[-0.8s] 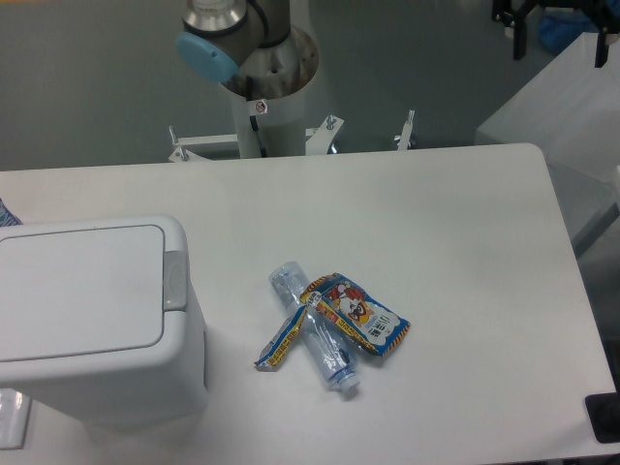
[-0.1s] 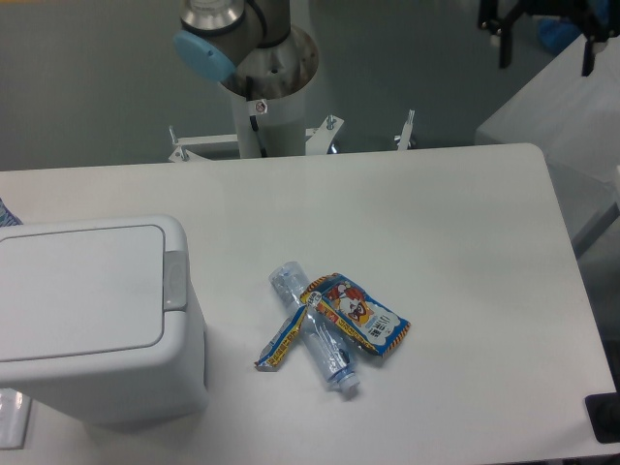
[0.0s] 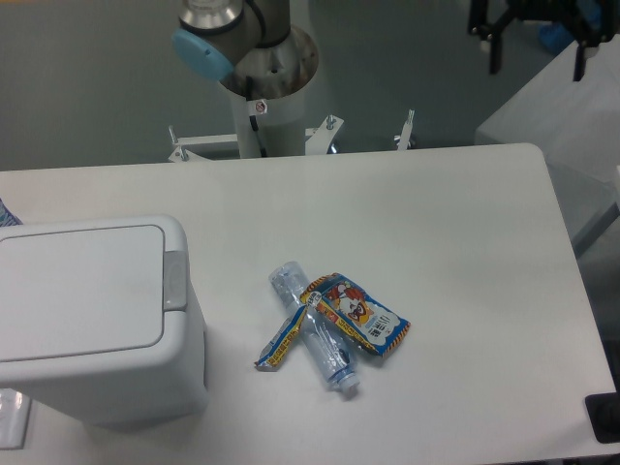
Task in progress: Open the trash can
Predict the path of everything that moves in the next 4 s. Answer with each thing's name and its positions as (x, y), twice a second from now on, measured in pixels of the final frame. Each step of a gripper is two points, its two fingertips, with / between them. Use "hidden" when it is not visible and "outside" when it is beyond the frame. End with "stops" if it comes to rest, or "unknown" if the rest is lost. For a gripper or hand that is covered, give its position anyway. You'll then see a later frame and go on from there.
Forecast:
white trash can lid: (77, 292) (77, 292) (77, 292) (77, 292) (77, 292) (77, 292) (76, 290) (55, 281) (4, 283)
gripper: (586, 72)/(506, 68) (518, 107)/(435, 104) (412, 167)/(333, 167) (334, 215)/(260, 222) (274, 262)/(200, 266) (259, 272)/(185, 276) (259, 274)/(185, 277) stops

